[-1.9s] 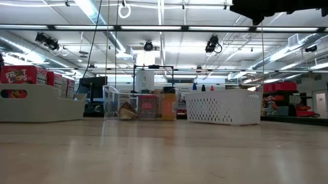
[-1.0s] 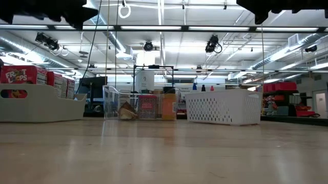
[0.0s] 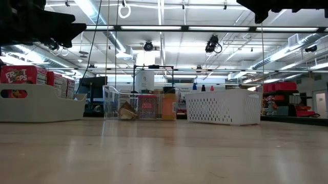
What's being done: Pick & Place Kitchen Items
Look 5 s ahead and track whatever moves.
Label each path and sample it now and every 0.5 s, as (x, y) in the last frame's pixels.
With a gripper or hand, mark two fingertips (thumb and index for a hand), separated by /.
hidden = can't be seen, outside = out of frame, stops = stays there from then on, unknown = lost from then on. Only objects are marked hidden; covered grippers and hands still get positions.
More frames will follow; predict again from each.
robot's right gripper: outside/(236, 0) (247, 9)/(242, 16) (259, 22)/(253, 29) (261, 34)/(255, 41) (260, 41)/(254, 46) stops

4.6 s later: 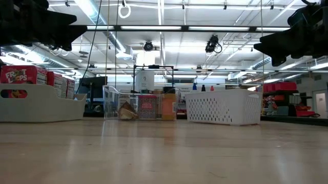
hand on the left: outside outside (319, 114)/(315, 114) (310, 112)/(305, 111) (305, 110)/(298, 110) (305, 110)/(299, 110) (304, 110)/(299, 110) (301, 108)/(296, 108) (303, 109)/(299, 109) (307, 112)/(302, 111) (309, 112)/(305, 112)

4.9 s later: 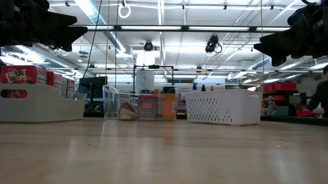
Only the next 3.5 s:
hand on the left: (307, 112)/(303, 111) (316, 114)/(313, 113) outside outside outside outside outside outside

